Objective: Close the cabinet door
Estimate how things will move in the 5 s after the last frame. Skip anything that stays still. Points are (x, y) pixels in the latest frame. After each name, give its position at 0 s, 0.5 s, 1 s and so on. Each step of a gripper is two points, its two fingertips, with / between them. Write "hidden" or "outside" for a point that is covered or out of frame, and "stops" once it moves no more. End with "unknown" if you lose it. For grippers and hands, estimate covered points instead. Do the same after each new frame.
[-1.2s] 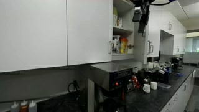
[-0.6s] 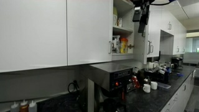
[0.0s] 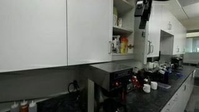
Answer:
gripper: (141, 28)/(138, 17) (151, 14)/(150, 3) (157, 9)/(151, 7) (164, 7)/(155, 8) (169, 12)/(159, 14) (169, 17)/(159, 19) (169, 17)/(159, 19) (167, 20)/(156, 23) (161, 26)/(151, 28) (154, 28)/(145, 30) (150, 29)/(142, 31)

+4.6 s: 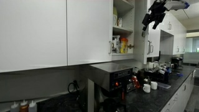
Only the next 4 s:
white cabinet door with metal handle: (141, 31) (141, 31) (139, 31) (136, 31) (132, 31) (128, 31) (126, 30) (125, 30) (124, 30)
gripper: (153, 28)/(144, 30) (149, 29)/(141, 31) (145, 30)/(137, 32) (140, 32)/(133, 34) (132, 33)/(126, 36) (126, 33)/(121, 35) (123, 32)/(118, 35) (119, 34)/(114, 37) (118, 34)/(113, 37)

